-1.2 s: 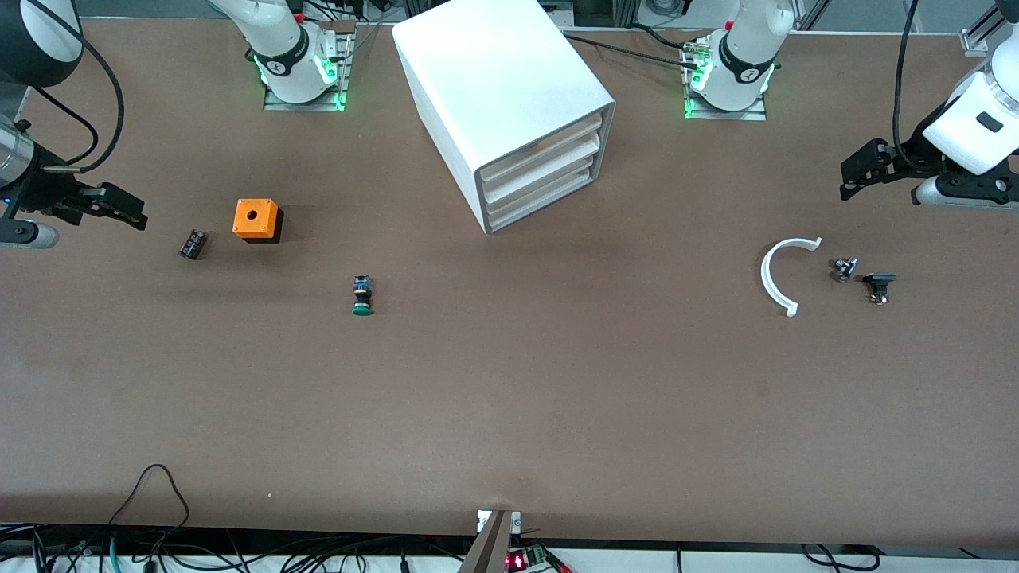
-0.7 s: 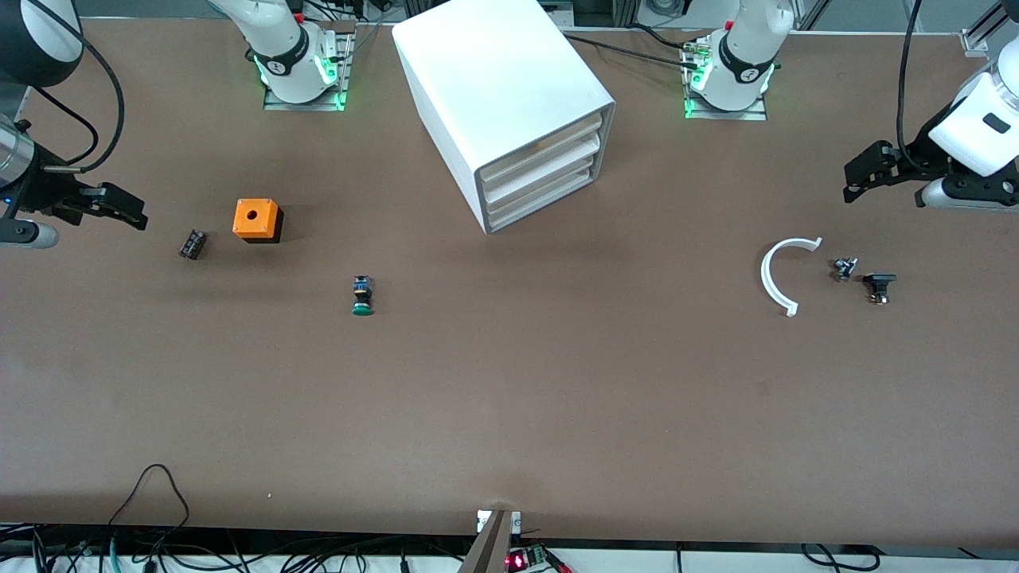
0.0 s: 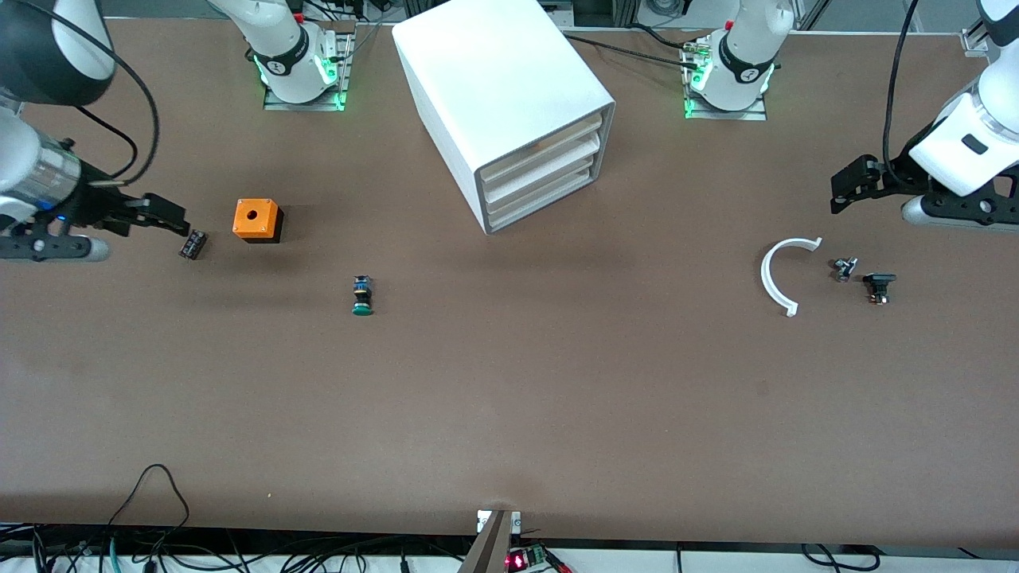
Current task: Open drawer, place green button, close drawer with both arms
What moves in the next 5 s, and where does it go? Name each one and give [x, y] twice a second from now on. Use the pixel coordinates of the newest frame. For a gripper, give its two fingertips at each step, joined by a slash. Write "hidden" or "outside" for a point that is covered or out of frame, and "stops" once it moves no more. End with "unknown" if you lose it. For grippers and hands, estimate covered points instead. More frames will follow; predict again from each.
green push button: [363, 296] [363, 296] [363, 296] [363, 296] [363, 296] [363, 296] [362, 297] [361, 313] [420, 291] [491, 259] [558, 229]
white drawer: [519, 164] [519, 164] [519, 164] [519, 164] [519, 164] [519, 164] [529, 176] [556, 209] [562, 216] stops
robot's left gripper: [833, 208]/[898, 214] [733, 228]/[782, 239] [650, 235]/[682, 235] [590, 215]/[622, 220] [555, 199]/[581, 208] [541, 178]/[565, 189] [544, 187]/[556, 192] [591, 240]/[599, 243] [643, 281]/[673, 295] [752, 260]/[794, 283] [857, 202]/[919, 224]
robot's right gripper: [131, 231]/[185, 231] [208, 264]/[259, 259] [299, 284]/[345, 280] [323, 285]/[365, 282] [336, 291]/[376, 288] [355, 295]/[371, 294] [355, 302]/[369, 300] [342, 313]/[358, 306] [430, 298]/[440, 283] [517, 271]/[516, 254] [558, 243]/[553, 229]

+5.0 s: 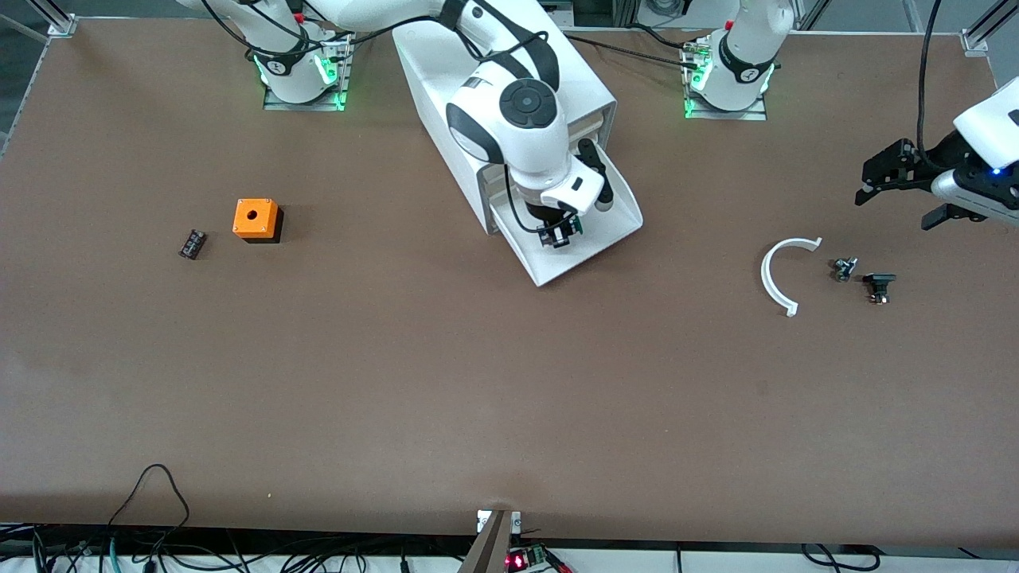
white drawer: [562, 216] [562, 216] [562, 216] [562, 216] [562, 216] [562, 216] [558, 212] [541, 191] [519, 164] stops
robot's left gripper: [857, 201]/[917, 224] [828, 207]/[892, 222] [828, 208]/[892, 221] [830, 210]/[894, 221] [735, 263]/[787, 261] [625, 295]/[667, 285] [588, 275]/[627, 267] [557, 233]/[597, 230] [543, 208]/[583, 208] [545, 202]/[585, 203] [630, 276]/[673, 265]
robot's right gripper: [556, 245]/[552, 231] [560, 237]/[555, 225] [571, 235]/[560, 209] [546, 262]/[546, 220] [399, 330]/[444, 293] [292, 310]/[348, 312] [128, 283]/[187, 301] [77, 250]/[136, 264] [86, 212]/[144, 222] [87, 208]/[146, 213] [85, 209]/[144, 213]

